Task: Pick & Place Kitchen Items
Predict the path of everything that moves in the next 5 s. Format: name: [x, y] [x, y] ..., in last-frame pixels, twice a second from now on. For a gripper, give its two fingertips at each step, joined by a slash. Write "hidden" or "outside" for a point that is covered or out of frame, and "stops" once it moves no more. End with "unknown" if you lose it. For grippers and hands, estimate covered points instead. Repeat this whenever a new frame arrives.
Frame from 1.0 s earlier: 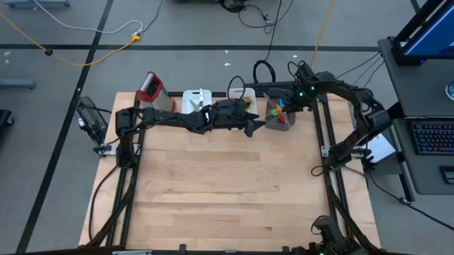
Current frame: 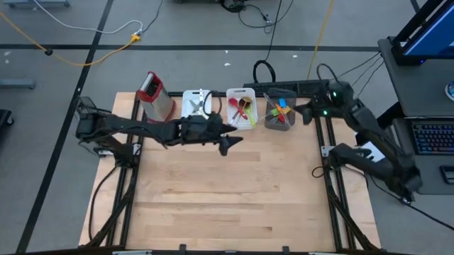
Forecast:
robot's left gripper: [239, 128]/[244, 138] [235, 132]/[240, 139] [232, 141]/[235, 153] [222, 139]/[224, 151] [216, 144]/[216, 156] [208, 146]/[207, 159] [196, 141]/[195, 153] [181, 140]/[180, 153] stops
robot's right gripper: [293, 108]/[293, 108] [294, 122]/[294, 122] [294, 123]/[294, 123] [296, 125]/[296, 125] [297, 130]/[297, 130] [298, 126]/[298, 126] [298, 126]/[298, 126] [298, 126]/[298, 126] [294, 122]/[294, 122] stops

